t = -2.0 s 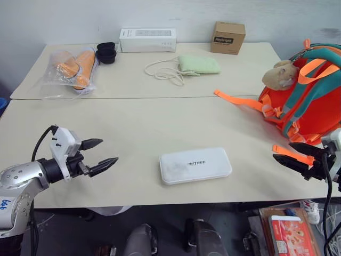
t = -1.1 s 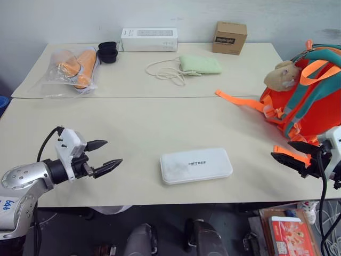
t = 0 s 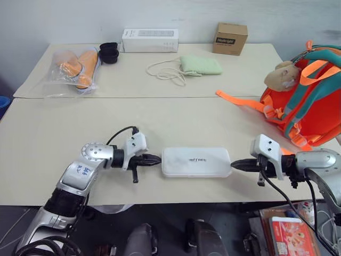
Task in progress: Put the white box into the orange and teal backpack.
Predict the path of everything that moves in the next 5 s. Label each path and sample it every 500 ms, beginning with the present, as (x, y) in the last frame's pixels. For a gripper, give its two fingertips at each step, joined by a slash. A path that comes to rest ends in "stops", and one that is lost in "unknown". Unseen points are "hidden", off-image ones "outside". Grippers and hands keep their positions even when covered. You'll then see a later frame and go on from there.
white flat box: (197, 162) (197, 161) (197, 161) (193, 159) (193, 156) (178, 126) (172, 108) (165, 104) (151, 93) (134, 71) (158, 77)
orange and teal backpack: (311, 94) (311, 94) (311, 94) (318, 99) (314, 97) (312, 95) (311, 94) (308, 92) (286, 93) (244, 103) (245, 113)
beige plush keychain: (280, 76) (280, 76) (280, 76) (288, 80) (285, 78) (282, 77) (280, 76) (276, 74) (250, 81) (202, 108) (208, 117)
left gripper: (161, 159)/(161, 161) (147, 153)/(151, 162) (158, 160)/(155, 161) (179, 154)/(175, 158) (182, 152)/(178, 155) (164, 126)/(162, 129) (155, 111)/(153, 115) (152, 107)/(151, 111) (140, 98)/(138, 101) (122, 79)/(121, 83) (139, 84)/(138, 87)
right gripper: (230, 165)/(232, 163) (231, 166)/(232, 164) (236, 164)/(238, 163) (227, 163)/(228, 161) (225, 165)/(226, 163) (270, 144)/(281, 138) (294, 111)/(317, 109) (270, 95)/(280, 99) (256, 104)/(263, 105) (233, 128)/(237, 125) (240, 144)/(242, 141)

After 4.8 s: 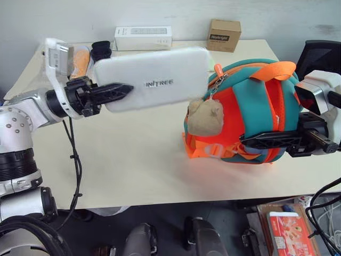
white flat box: (152, 79) (168, 73) (174, 82) (191, 97) (214, 111) hidden hidden hidden hidden hidden hidden
orange and teal backpack: (243, 111) (248, 115) (253, 115) (254, 116) (254, 115) (251, 117) (255, 120) (257, 122) (257, 122) (257, 122) (256, 118)
beige plush keychain: (205, 117) (212, 117) (213, 119) (211, 122) (206, 123) (212, 115) (207, 101) (204, 99) (205, 101) (201, 103) (183, 115)
left gripper: (134, 87)/(132, 91) (148, 78)/(147, 82) (156, 89)/(154, 90) (176, 102)/(176, 99) (201, 116)/(204, 109) (220, 111)/(222, 102) (214, 115)/(210, 91) (203, 105)/(196, 76) (212, 101)/(205, 74) (214, 101)/(210, 86) (192, 114)/(192, 108)
right gripper: (240, 141)/(242, 138) (240, 149)/(242, 145) (246, 146)/(247, 142) (243, 144)/(245, 140) (238, 141)/(240, 137) (229, 137)/(232, 134) (230, 138)/(232, 135) (229, 143)/(231, 139) (230, 142)/(232, 139) (231, 139)/(233, 136) (234, 139)/(236, 135)

